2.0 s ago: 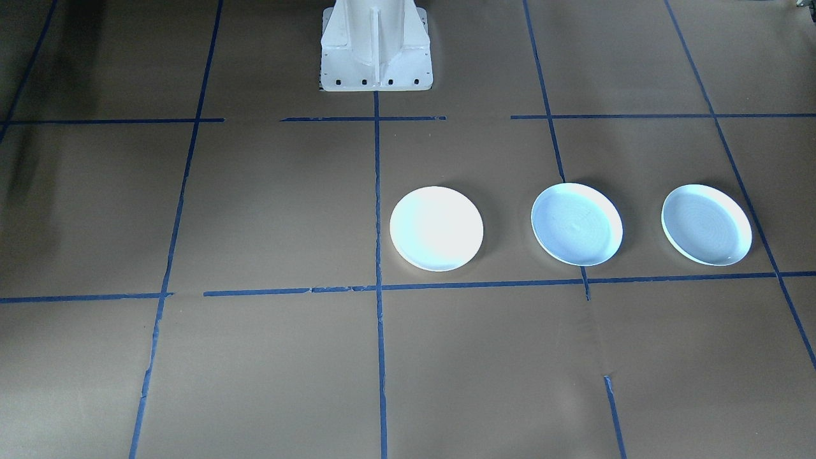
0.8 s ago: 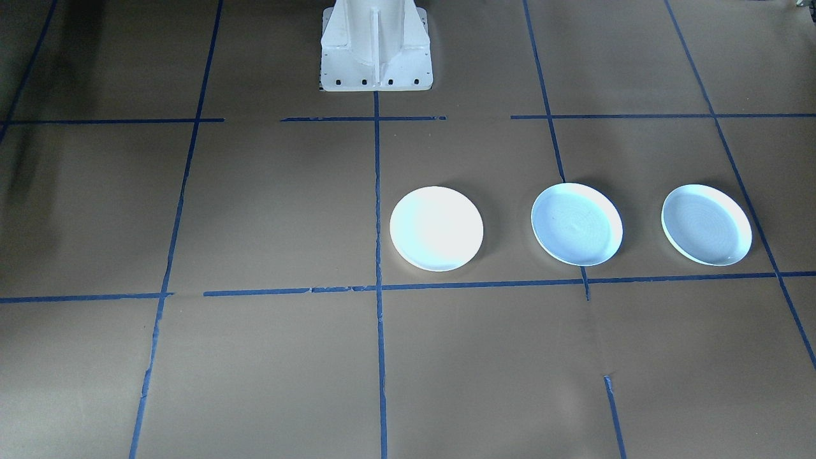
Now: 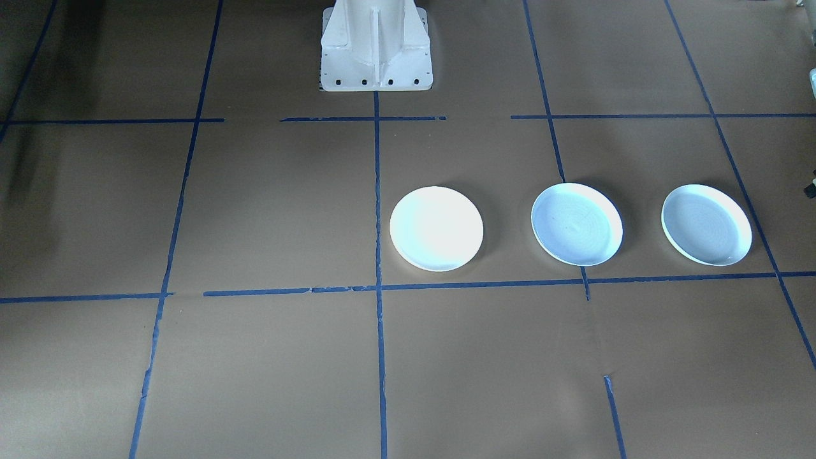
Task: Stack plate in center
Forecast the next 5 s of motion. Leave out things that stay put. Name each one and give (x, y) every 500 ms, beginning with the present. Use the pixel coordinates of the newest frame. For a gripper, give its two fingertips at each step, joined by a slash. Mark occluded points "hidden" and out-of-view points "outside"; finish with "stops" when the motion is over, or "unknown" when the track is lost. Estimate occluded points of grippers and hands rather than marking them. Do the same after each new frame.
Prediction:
light blue plate: (706, 224) (706, 224) (706, 224) (706, 224) (703, 222) (691, 217) (680, 211) (665, 208) (645, 209) (625, 210) (610, 210)
black gripper: (806, 191)/(811, 198) (776, 206)/(783, 212) (746, 221)/(755, 227) (730, 229)/(739, 234) (730, 227)/(737, 231) (722, 219)/(729, 224) (715, 212)/(721, 217) (702, 208)/(707, 213) (683, 208)/(687, 213) (664, 208)/(668, 213) (648, 207)/(652, 212)

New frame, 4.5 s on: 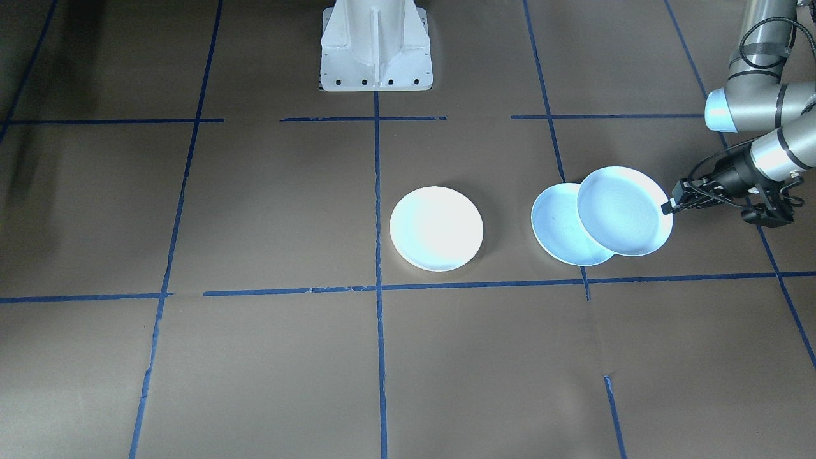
light blue plate: (625, 210) (609, 210) (594, 210) (578, 210) (577, 210) (579, 212) (581, 215) (582, 217) (579, 220) stops
black gripper: (663, 208)/(667, 213) (647, 207)/(651, 212) (632, 207)/(636, 211) (616, 207)/(620, 210) (616, 207)/(619, 210) (618, 208)/(621, 212) (619, 210)/(623, 214) (616, 213)/(621, 217) (601, 218)/(611, 223) (585, 224)/(601, 229) (544, 221)/(561, 225)

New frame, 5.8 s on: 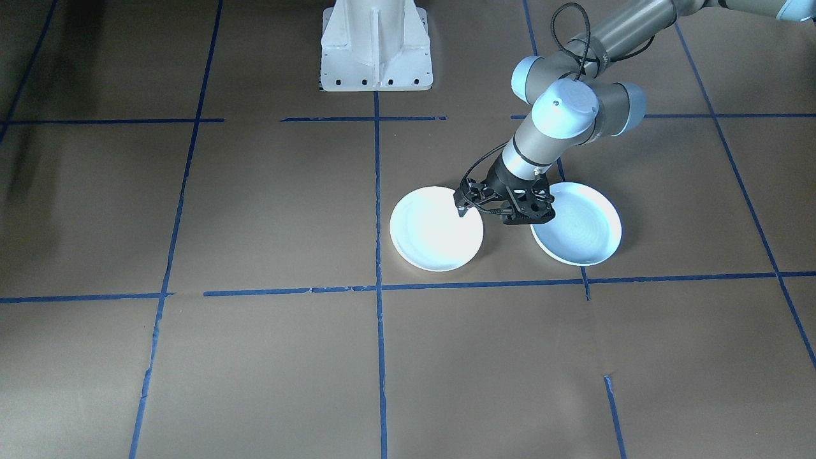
white plate: (436, 228) (436, 228) (436, 228) (433, 226) (433, 224) (483, 224) (533, 224) (571, 223) (595, 220) stops
black gripper: (459, 212)/(474, 210) (457, 212)/(471, 212) (455, 213)/(468, 214) (462, 214)/(471, 216) (472, 215)/(477, 218) (523, 214)/(528, 216) (574, 212)/(579, 215) (613, 210)/(618, 213) (636, 207)/(641, 211) stops

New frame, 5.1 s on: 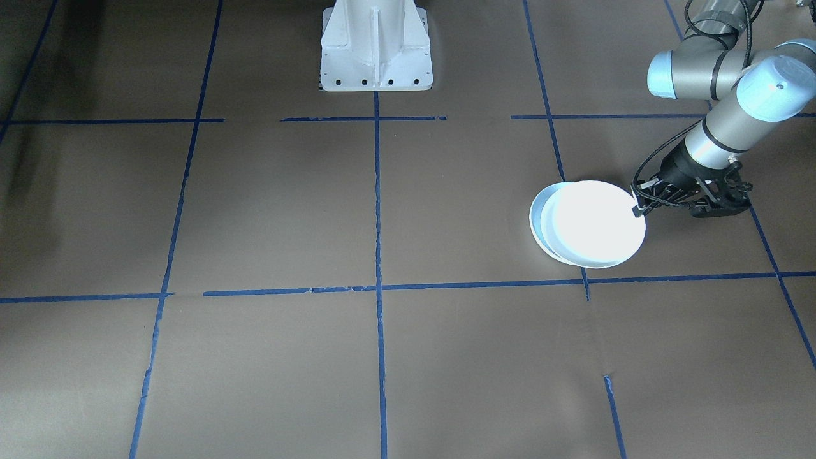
white plate: (593, 224) (590, 221) (588, 218) (587, 218) (583, 221) stops
black gripper: (634, 212)/(639, 215) (631, 209)/(636, 213) (629, 207)/(634, 211) (627, 207)/(632, 211) (624, 207)/(630, 212) (633, 204)/(640, 212) (697, 202)/(706, 209) (747, 200)/(756, 207) outside outside outside

